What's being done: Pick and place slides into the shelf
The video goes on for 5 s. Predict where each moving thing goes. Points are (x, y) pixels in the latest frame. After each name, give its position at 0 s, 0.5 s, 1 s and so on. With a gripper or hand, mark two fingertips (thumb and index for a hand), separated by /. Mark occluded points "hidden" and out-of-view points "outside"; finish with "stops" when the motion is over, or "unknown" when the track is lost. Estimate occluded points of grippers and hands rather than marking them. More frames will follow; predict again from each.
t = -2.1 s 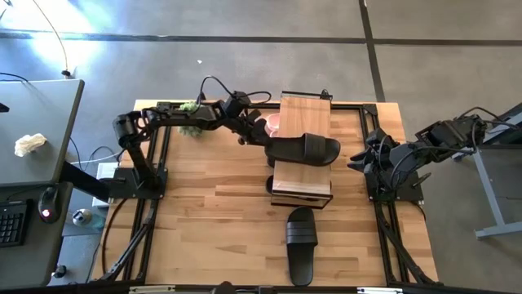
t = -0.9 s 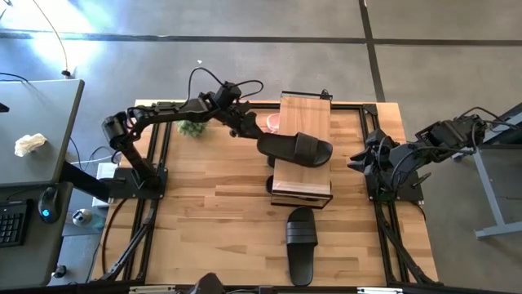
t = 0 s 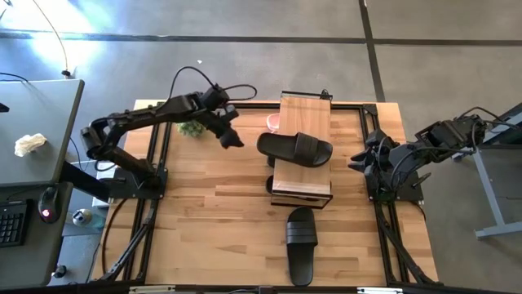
robot's left gripper: (240, 141)/(244, 147) (248, 140)/(249, 145) (256, 143)/(256, 143) (263, 144)/(263, 145) (265, 148)/(265, 148) (265, 150)/(265, 150) (246, 167)/(246, 167) (241, 195)/(241, 195) (240, 202)/(240, 202) stops
robot's right gripper: (349, 166)/(351, 161) (349, 165)/(352, 159) (349, 163)/(352, 157) (349, 163)/(352, 157) (349, 163)/(352, 157) (349, 165)/(351, 159) (342, 175)/(343, 169) (327, 202)/(325, 193) (317, 241)/(318, 232) (319, 244)/(322, 237) (317, 242)/(321, 235)

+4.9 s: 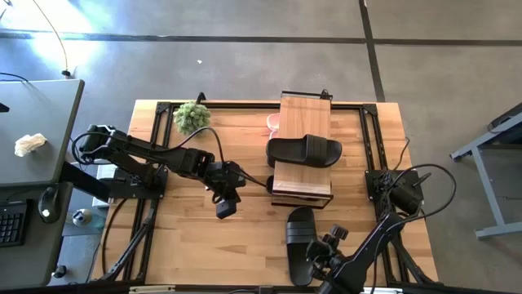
black slide sandal: (301, 246) (301, 245) (301, 245) (300, 243) (300, 238) (289, 226) (278, 213) (280, 145) (308, 82) (311, 68) (307, 69)
robot's left gripper: (240, 202)/(240, 202) (240, 202)/(240, 202) (240, 202)/(240, 202) (240, 202)/(240, 202) (241, 203)/(241, 203) (249, 237)/(249, 237) (237, 226)/(237, 226) (249, 173)/(249, 173) (251, 126)/(251, 126) (286, 108)/(286, 109) (289, 107)/(287, 106)
robot's right gripper: (317, 242)/(320, 236) (314, 239)/(317, 233) (312, 244)/(313, 237) (311, 235)/(313, 228) (308, 229)/(309, 229) (303, 262)/(303, 262) (300, 226)/(300, 226) (292, 138)/(292, 138) (331, 67)/(331, 67) (330, 59)/(330, 59) (319, 64)/(319, 64)

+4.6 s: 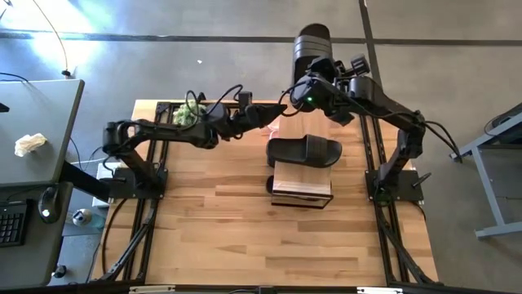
black slide sandal: (311, 67) (306, 70) (301, 72) (298, 74) (295, 76) (294, 76) (296, 75) (301, 86) (299, 94) (300, 101) (302, 111)
robot's left gripper: (288, 107)/(287, 107) (289, 107)/(287, 106) (288, 106)/(288, 105) (286, 106)/(288, 105) (285, 105)/(287, 104) (286, 106)/(287, 105) (286, 105)/(287, 105) (284, 109)/(284, 109) (262, 109)/(262, 108) (271, 106)/(271, 104) (275, 116)/(275, 115)
robot's right gripper: (330, 59)/(330, 59) (319, 64)/(319, 64) (317, 65)/(317, 65) (315, 67)/(315, 67) (311, 69)/(311, 69) (310, 71)/(310, 71) (312, 80)/(317, 76) (329, 87)/(339, 78) (361, 98)/(368, 91) (358, 122)/(364, 115) (358, 126)/(365, 121)

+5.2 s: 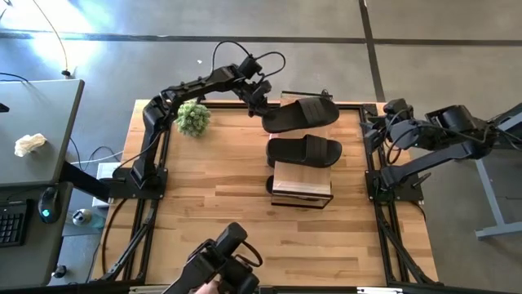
human hand: (225, 292)/(217, 280) (225, 292)/(219, 278) (226, 292)/(221, 278) (227, 292)/(222, 277) (228, 292)/(222, 277) (228, 292)/(222, 277) (228, 292)/(222, 277) (228, 292)/(222, 277) (231, 292)/(219, 273) (233, 287)/(214, 266) (234, 286)/(214, 266)
robot's left gripper: (274, 119)/(274, 118) (271, 120)/(272, 120) (272, 121)/(273, 121) (273, 118)/(275, 119) (273, 118)/(275, 119) (272, 118)/(275, 119) (272, 118)/(275, 119) (272, 118)/(275, 119) (272, 116)/(274, 117) (268, 111)/(271, 112) (267, 109)/(270, 110)
robot's right gripper: (360, 125)/(367, 120) (361, 125)/(367, 120) (362, 125)/(369, 121) (348, 130)/(355, 128) (339, 112)/(345, 113) (330, 115)/(335, 117) (329, 112)/(333, 113) (330, 111)/(331, 111) (334, 111)/(335, 111) (342, 115)/(342, 115) (340, 122)/(340, 122)

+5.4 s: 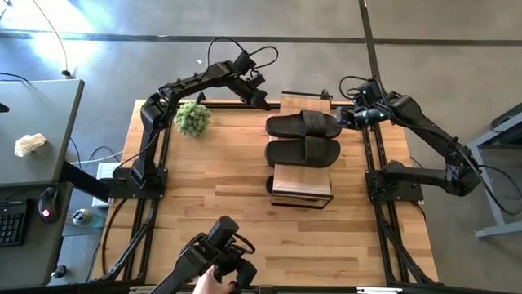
human hand: (234, 285)/(214, 266) (234, 285)/(214, 266) (230, 285)/(210, 265) (217, 287)/(196, 270) outside outside outside outside outside outside outside
robot's left gripper: (267, 109)/(270, 110) (267, 109)/(270, 110) (266, 109)/(270, 110) (260, 106)/(263, 105) (252, 84)/(253, 85) (240, 101)/(240, 102) (222, 103)/(222, 103) (213, 97)/(213, 97) (215, 103)/(215, 103) (210, 115)/(210, 115) (189, 121)/(189, 121)
robot's right gripper: (338, 126)/(339, 126) (338, 127)/(341, 128) (338, 124)/(345, 125) (348, 116)/(354, 117) (345, 123)/(346, 123) (377, 125)/(377, 125) (390, 113)/(390, 113) (426, 126)/(426, 126) (416, 121)/(416, 121) (391, 125)/(391, 125) (382, 129)/(382, 129)

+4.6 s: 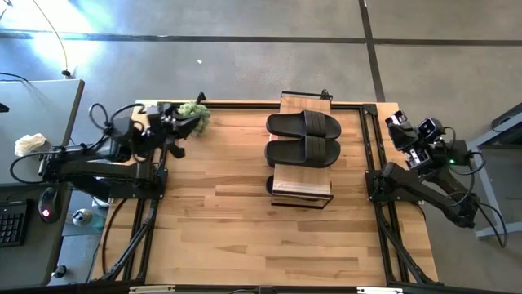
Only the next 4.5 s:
robot's left gripper: (205, 116)/(205, 116) (187, 122)/(187, 122) (186, 129)/(186, 129) (195, 137)/(195, 137) (202, 144)/(202, 144) (206, 151)/(206, 151) (209, 159)/(209, 159) stops
robot's right gripper: (388, 125)/(388, 125) (381, 129)/(381, 129) (378, 125)/(378, 125) (378, 119)/(378, 119) (361, 123)/(361, 123) (351, 127)/(351, 127) (339, 136)/(339, 136) (338, 134)/(338, 134) (335, 139)/(335, 139) (335, 140)/(335, 140)

